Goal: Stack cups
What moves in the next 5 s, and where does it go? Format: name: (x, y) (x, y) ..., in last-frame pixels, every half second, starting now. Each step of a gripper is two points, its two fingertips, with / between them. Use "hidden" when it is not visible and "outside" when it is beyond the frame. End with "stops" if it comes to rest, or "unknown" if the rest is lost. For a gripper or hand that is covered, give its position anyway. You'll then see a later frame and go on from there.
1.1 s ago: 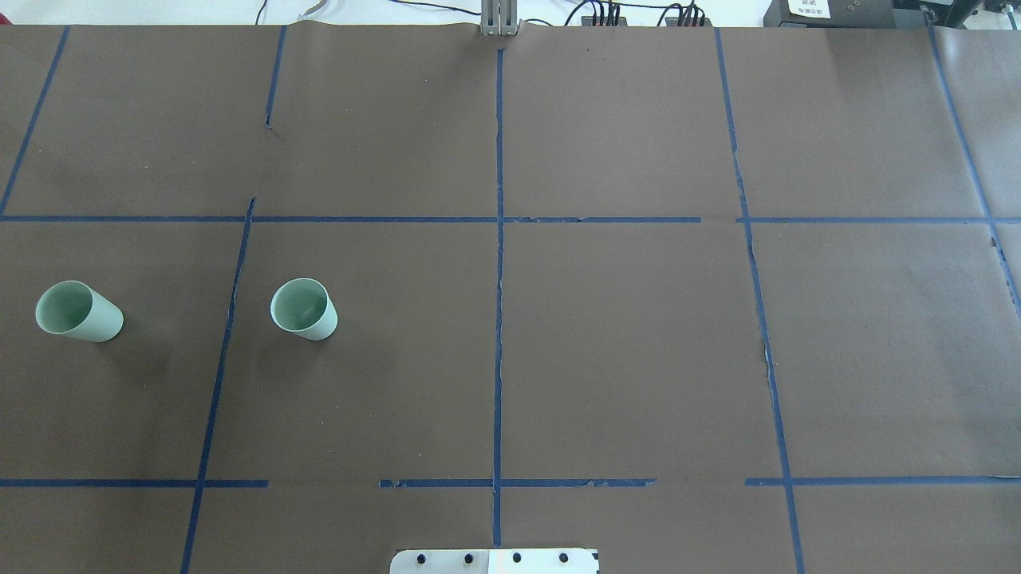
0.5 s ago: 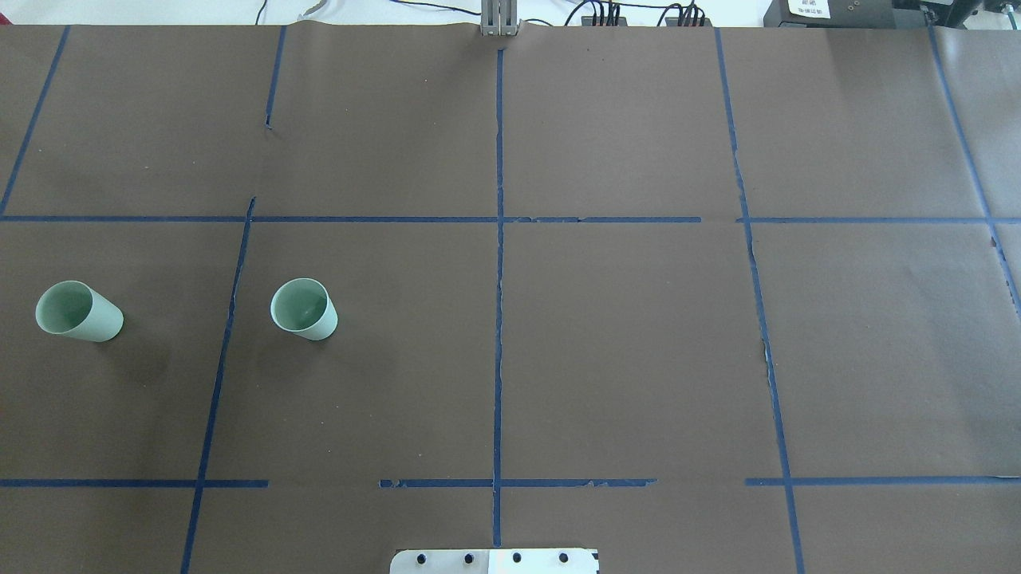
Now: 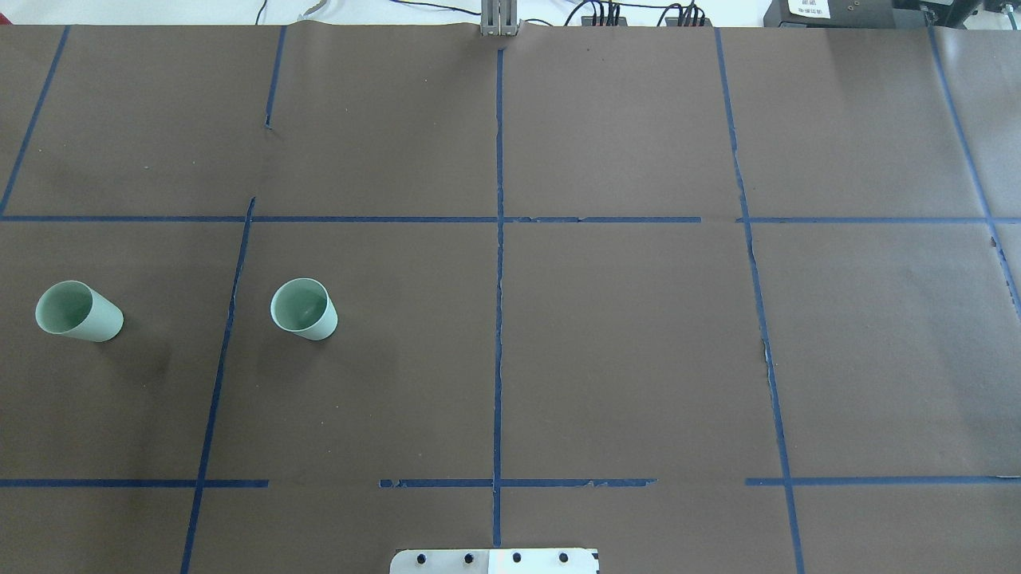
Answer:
mint green cup: (78, 311) (78, 311) (78, 311) (78, 311) (78, 311) (80, 310) (112, 290) (181, 252) (236, 268) (272, 278) (282, 287)
robot's left gripper: outside outside outside/(25, 266) (9, 311)/(67, 299) (31, 329)/(85, 320) (67, 326)/(74, 325) (92, 303)/(94, 302) (174, 269)/(176, 268) (242, 295)/(244, 294) (248, 292)/(250, 291) (255, 298)/(257, 297)

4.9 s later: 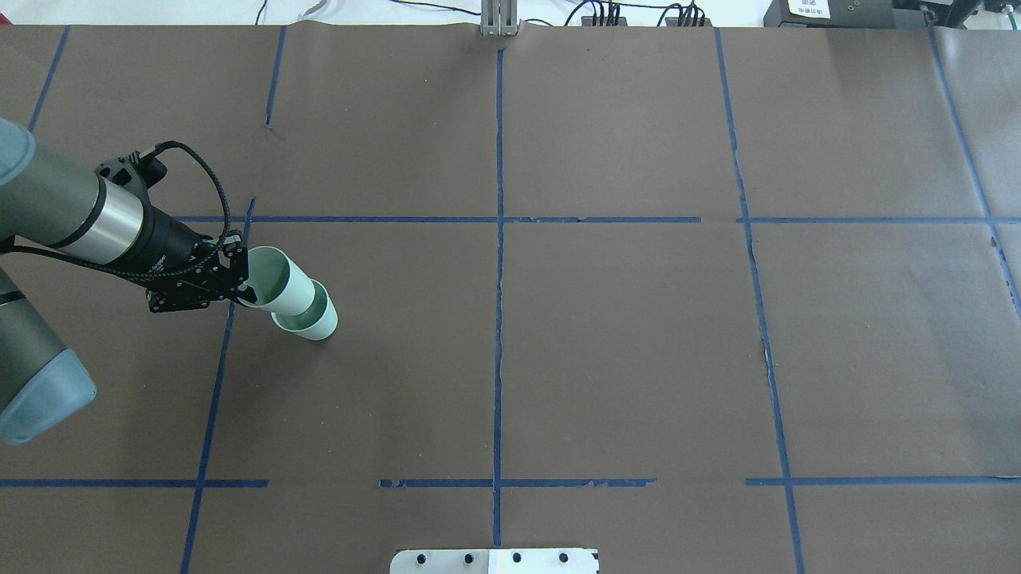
mint green cup: (276, 281) (298, 303) stops
robot's left gripper: (253, 296)/(254, 295) (257, 302)/(262, 298) (241, 302)/(268, 284) (79, 259)/(108, 250) outside outside outside outside outside outside outside

